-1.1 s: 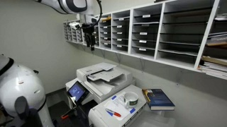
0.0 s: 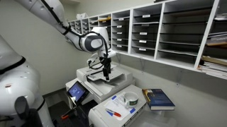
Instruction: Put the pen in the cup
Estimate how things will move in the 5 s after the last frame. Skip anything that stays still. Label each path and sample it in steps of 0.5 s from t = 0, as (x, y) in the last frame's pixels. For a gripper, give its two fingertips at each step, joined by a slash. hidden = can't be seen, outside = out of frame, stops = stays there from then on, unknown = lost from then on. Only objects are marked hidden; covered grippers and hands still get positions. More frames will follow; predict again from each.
red-capped marker pen: (113, 113) (113, 113) (113, 113) (113, 113) (113, 113) (113, 113) (114, 112) (115, 105) (115, 93) (121, 91) (128, 93)
gripper: (108, 79)/(109, 73) (111, 95)/(117, 89) (105, 107)/(113, 102) (107, 108)/(114, 102) (107, 108)/(114, 102) (109, 112)/(115, 105) (113, 114)/(116, 110) (114, 106)/(116, 104) (114, 94)/(115, 92) (120, 91)/(121, 89) (126, 93)/(128, 92)

